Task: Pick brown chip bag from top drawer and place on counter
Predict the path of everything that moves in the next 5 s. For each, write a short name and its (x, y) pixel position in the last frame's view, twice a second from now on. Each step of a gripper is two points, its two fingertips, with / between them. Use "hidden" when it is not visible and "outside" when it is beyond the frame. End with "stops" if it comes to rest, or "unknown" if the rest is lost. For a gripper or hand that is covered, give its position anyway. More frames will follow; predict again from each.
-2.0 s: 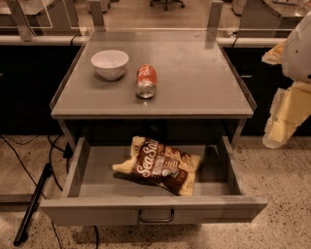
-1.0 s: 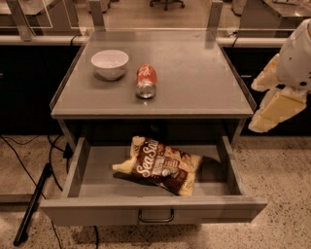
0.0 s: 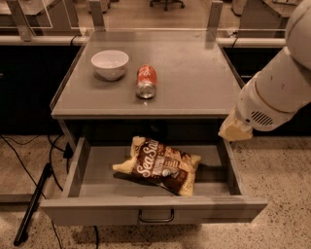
gripper: (221, 136)/(224, 127) (211, 143)/(213, 136) (205, 149)/(204, 143) (205, 152)/(204, 146) (199, 159)/(198, 152) (190, 165)/(190, 158) (180, 166)/(182, 159) (169, 176)/(182, 151) (162, 180)/(180, 146) (157, 181)/(178, 143) (152, 182)/(175, 140)

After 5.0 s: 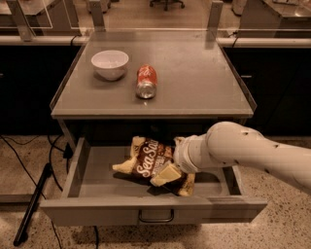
brown chip bag: (160, 165) (160, 166) (160, 166) (159, 167) (158, 167) (159, 167) (159, 166) (165, 156) (170, 146) (174, 138) (174, 134)
gripper: (152, 182)/(175, 140) (153, 186)/(176, 143) (153, 189)/(177, 146) (155, 187)/(175, 151) (158, 181)/(171, 157) (160, 177)/(170, 160) (164, 173)/(172, 160) (171, 162)/(178, 146) (178, 152)/(184, 133) (183, 143)/(188, 123) (183, 140)/(189, 120)

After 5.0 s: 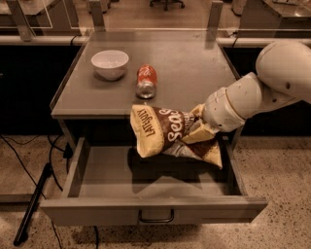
brown chip bag: (174, 134) (178, 109) (177, 84) (176, 66) (181, 62) (187, 61) (197, 64) (198, 71) (197, 76) stops
gripper: (183, 140)/(189, 120) (187, 116)/(194, 93) (186, 90)/(194, 66) (184, 72)/(192, 47) (188, 67)/(195, 45) (193, 66)/(200, 46) (202, 71)/(208, 52) (203, 77)/(209, 60) (199, 83)/(207, 66) stops

